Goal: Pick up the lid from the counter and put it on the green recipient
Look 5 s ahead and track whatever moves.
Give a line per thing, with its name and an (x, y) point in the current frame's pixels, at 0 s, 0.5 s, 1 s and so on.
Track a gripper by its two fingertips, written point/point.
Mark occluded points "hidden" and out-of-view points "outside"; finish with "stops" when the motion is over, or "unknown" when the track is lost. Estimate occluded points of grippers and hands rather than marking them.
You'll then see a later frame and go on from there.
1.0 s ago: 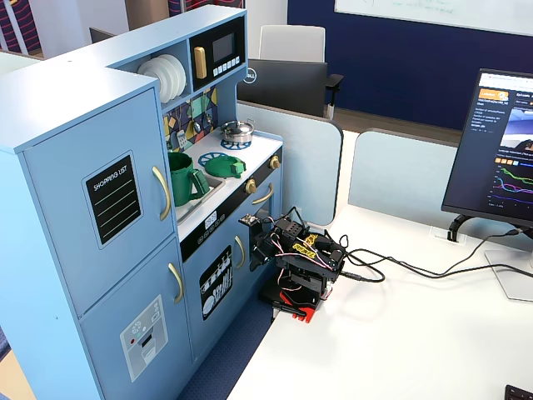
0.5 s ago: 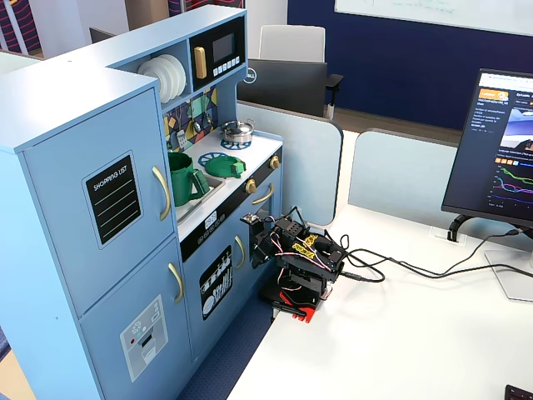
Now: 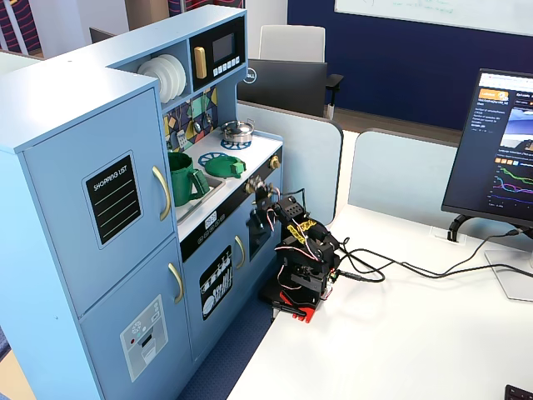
green lid: (225, 167) (225, 167) (225, 167) (225, 167) (225, 167) (213, 149) (196, 137) (182, 145) (178, 152) (176, 158) (177, 159)
black robot gripper: (247, 227)/(249, 223) (235, 184)/(241, 182) (232, 177)/(241, 175) (231, 172)/(238, 169) (230, 168)/(236, 164) (221, 152)/(226, 149) (204, 140)/(209, 138) (191, 147)/(196, 144) (187, 153)/(192, 150) (184, 159)/(192, 152) (182, 161)/(197, 148)

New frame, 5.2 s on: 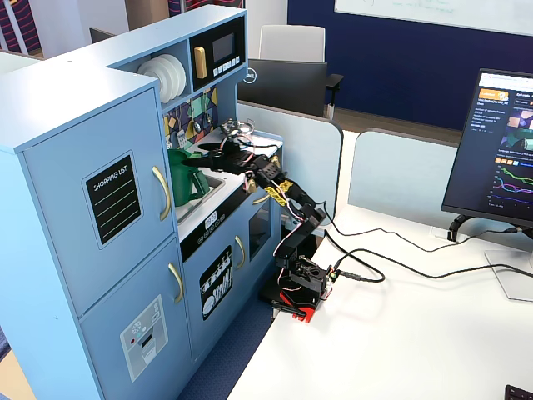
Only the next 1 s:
black robot gripper: (182, 162)/(198, 146) (234, 211)/(240, 203) (251, 261)/(253, 258)

